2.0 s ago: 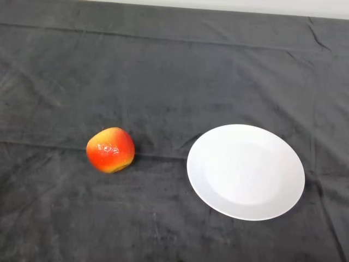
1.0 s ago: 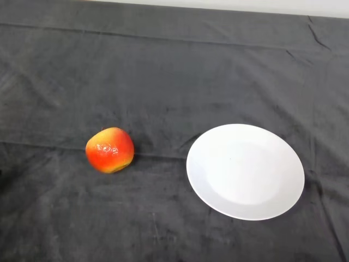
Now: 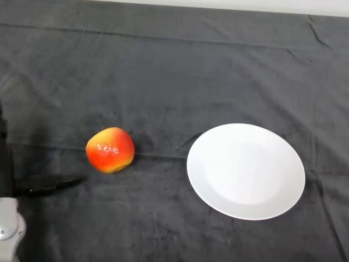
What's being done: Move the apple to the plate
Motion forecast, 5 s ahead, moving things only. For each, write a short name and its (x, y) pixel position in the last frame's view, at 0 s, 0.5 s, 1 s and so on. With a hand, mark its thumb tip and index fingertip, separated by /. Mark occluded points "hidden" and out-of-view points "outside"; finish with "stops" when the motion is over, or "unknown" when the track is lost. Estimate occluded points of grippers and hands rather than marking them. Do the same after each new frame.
red and yellow apple: (110, 150) (110, 150) (110, 150) (116, 147) (121, 149) (121, 148) (120, 142) (136, 117) (171, 126) (194, 132) (210, 148)
black robot hand: (86, 179)/(0, 99) (106, 183)/(36, 92) (128, 179)/(71, 86) (141, 177)/(97, 79) (145, 171)/(143, 120) (144, 169)/(143, 120) (146, 164)/(142, 114) (153, 140)/(160, 87) (189, 150)/(197, 97) (209, 158)/(225, 106) (223, 177)/(245, 127)

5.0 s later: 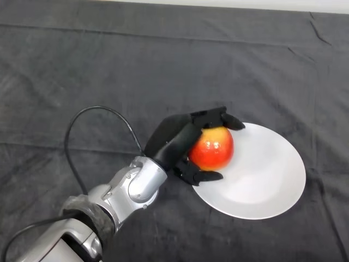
red and yellow apple: (210, 148) (224, 148) (261, 170) (268, 168) (240, 146) (213, 148) (219, 160) (215, 163) (216, 160) stops
black robot hand: (223, 177)/(245, 127) (224, 193)/(240, 102) (203, 183)/(211, 85) (155, 169)/(141, 56) (109, 167)/(62, 62) (64, 162)/(0, 71) (28, 164)/(0, 87) outside outside outside outside

